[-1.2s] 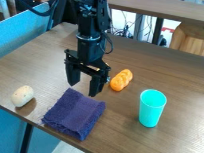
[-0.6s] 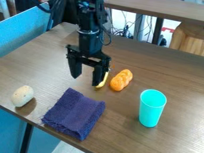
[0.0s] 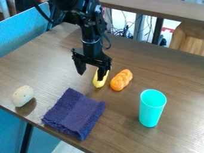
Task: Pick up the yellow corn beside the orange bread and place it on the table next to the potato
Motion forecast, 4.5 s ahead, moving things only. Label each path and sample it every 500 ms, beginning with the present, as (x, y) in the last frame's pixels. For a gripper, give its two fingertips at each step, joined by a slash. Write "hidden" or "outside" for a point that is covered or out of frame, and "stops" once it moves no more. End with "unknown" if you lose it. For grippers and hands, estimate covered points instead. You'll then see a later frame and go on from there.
yellow corn: (101, 75) (100, 75) (98, 75) (96, 78) (84, 74) (45, 69) (15, 70) (0, 83) (6, 83) (11, 82)
black robot gripper: (81, 74)/(100, 80) (88, 71)/(107, 75) (89, 79)/(106, 82) (88, 80)/(103, 84) (78, 75)/(93, 80) (42, 69)/(56, 76) (9, 72)/(19, 79) (0, 80)/(3, 87) (4, 82)/(14, 89) (8, 81)/(24, 88)

